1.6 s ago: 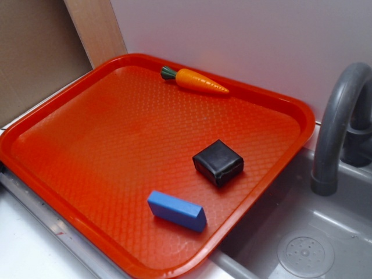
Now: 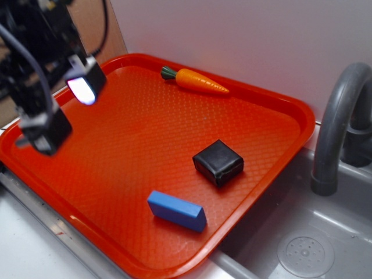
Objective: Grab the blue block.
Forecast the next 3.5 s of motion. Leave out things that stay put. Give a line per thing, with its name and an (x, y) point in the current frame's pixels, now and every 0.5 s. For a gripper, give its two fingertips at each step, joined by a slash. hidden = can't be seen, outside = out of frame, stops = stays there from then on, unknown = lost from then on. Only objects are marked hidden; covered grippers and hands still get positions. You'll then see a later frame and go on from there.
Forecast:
blue rectangular block: (177, 211) (177, 211) (177, 211) (176, 212) (176, 213) (113, 147) (50, 82) (0, 29)
robot's right gripper: (100, 89)/(77, 123) (134, 140)/(114, 180) (166, 164)/(151, 206) (183, 183)/(171, 225) (181, 196)/(174, 220) (156, 166)/(156, 189) (80, 69)/(92, 85) outside/(14, 10)

